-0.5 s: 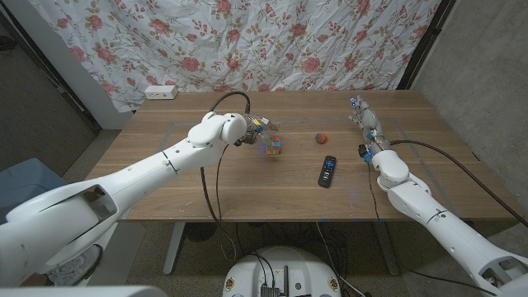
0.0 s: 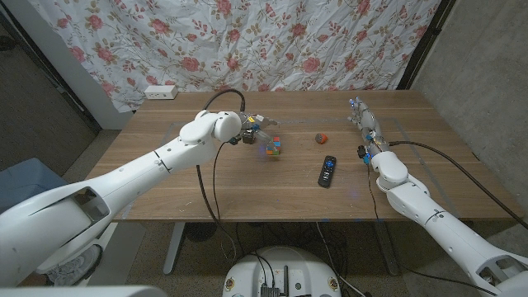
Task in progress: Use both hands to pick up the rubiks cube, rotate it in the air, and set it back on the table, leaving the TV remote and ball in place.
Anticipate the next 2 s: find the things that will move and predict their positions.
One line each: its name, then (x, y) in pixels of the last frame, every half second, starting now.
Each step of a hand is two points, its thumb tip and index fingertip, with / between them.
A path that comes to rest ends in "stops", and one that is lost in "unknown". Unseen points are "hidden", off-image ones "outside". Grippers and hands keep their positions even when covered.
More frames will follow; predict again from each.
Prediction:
left robot hand: (273, 140)/(277, 124) (278, 139)/(273, 113) (275, 128)/(267, 105) (267, 118)/(257, 99) (258, 110)/(247, 97)

